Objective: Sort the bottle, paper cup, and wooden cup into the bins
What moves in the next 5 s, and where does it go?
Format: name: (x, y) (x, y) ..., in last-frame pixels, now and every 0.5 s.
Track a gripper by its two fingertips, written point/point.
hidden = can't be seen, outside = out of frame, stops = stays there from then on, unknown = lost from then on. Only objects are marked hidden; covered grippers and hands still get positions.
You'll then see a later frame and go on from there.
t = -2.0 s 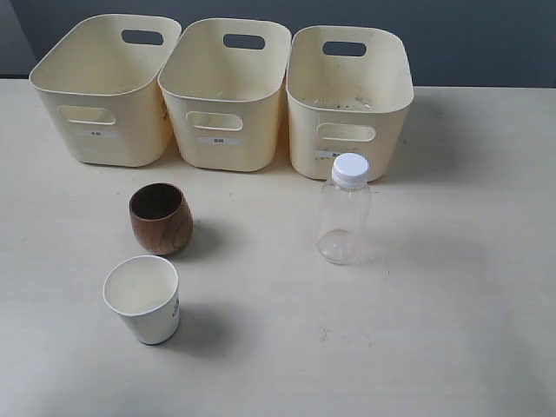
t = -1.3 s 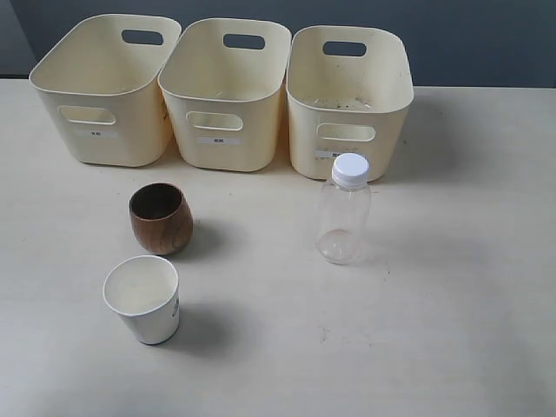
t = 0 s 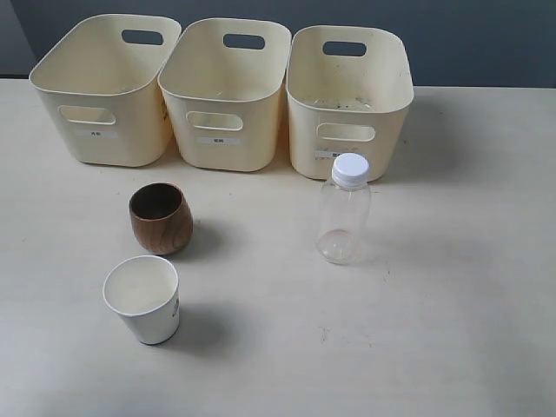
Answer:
black robot gripper: outside outside outside outside outside (397, 118)/(397, 92) (324, 175)/(369, 168) (317, 162)/(355, 166) (313, 181)/(348, 184) stops

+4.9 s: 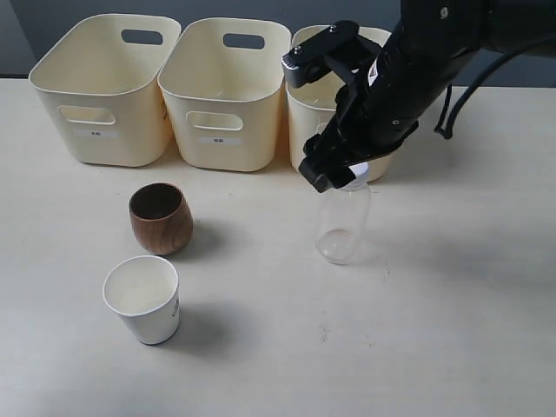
clear plastic bottle with white cap: (344, 210) (344, 210) (344, 210) (345, 209) (348, 190) (363, 95) (359, 54) (352, 37) (347, 62) (342, 86) (338, 101)
black robot gripper: (312, 183)/(342, 183) (325, 183)/(354, 182) (319, 185)/(352, 182) (319, 183)/(356, 179) (327, 164)/(368, 161) (363, 83)/(407, 77) (351, 42)/(394, 39) (331, 20)/(370, 20) (327, 35)/(358, 40) (322, 49)/(347, 59) (318, 57)/(339, 70)

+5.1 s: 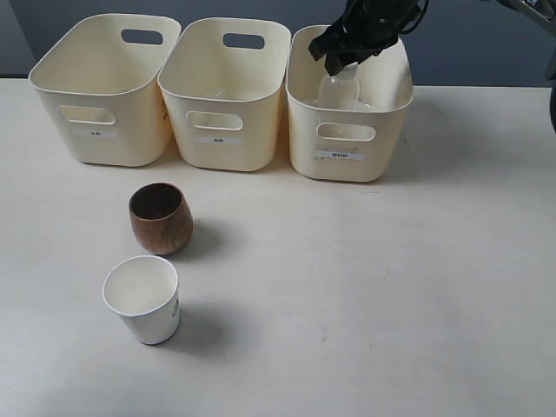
white paper cup: (144, 299) (144, 299) (144, 299) (144, 299) (144, 299) (144, 299) (144, 299) (144, 299) (144, 299) (144, 299) (155, 290)
black robot gripper: (317, 56)/(338, 70) (313, 52)/(330, 69) (313, 23)/(328, 46) (238, 87)/(258, 105) (164, 151)/(187, 165) (89, 215)/(116, 224) (113, 257)/(140, 261) (116, 264)/(144, 268) (119, 271)/(147, 274) (119, 273)/(147, 278) (129, 276)/(165, 261)

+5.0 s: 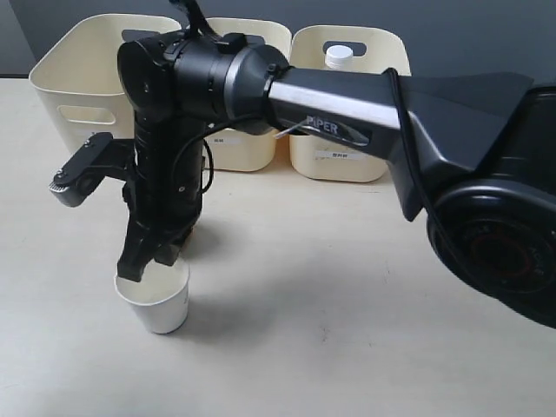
white paper cup: (155, 290) (126, 127) (189, 27) (210, 50) (226, 71) (230, 99) (229, 117) (228, 122) stops
black robot gripper: (129, 276)/(165, 261) (99, 139)/(143, 111) (165, 45)/(204, 26) (188, 59)/(228, 46) (204, 71)/(245, 62) (210, 81)/(251, 75) (205, 79)/(248, 74) (189, 111)/(227, 101) (169, 171)/(197, 152) (149, 231)/(168, 203) (143, 242)/(161, 213)

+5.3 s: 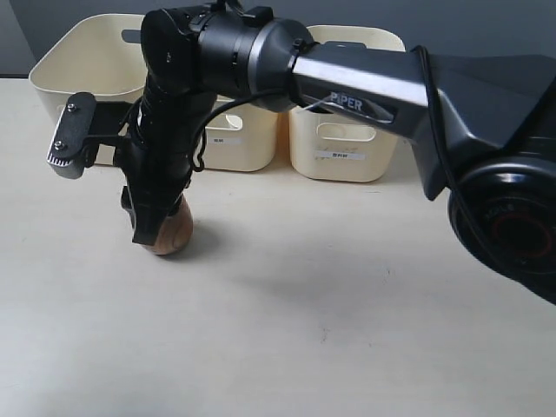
brown wooden cup: (161, 218) hidden hidden hidden hidden (106, 106) (112, 103) (125, 98) (137, 93) (145, 89) (151, 86)
black robot gripper: (142, 242)/(160, 213) (118, 198)/(137, 170) (85, 137)/(105, 111) (52, 75)/(74, 52) (62, 76)/(81, 53) (88, 99)/(103, 75) (82, 98)/(99, 74) (49, 74)/(72, 53) (16, 50)/(46, 32) (4, 45)/(33, 28) (10, 48)/(37, 33)

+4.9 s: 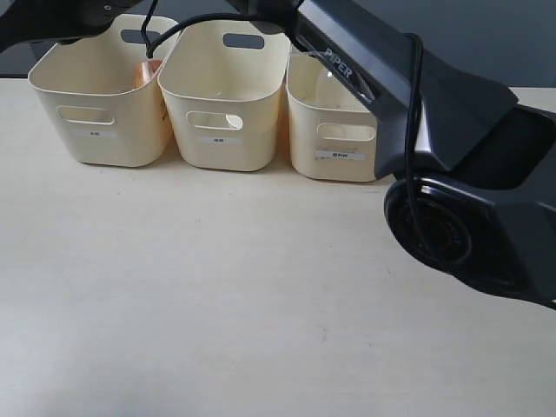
black robot gripper: (0, 48)/(26, 30) (71, 53)/(105, 48) (143, 58)/(184, 65) outside outside outside outside outside outside outside outside

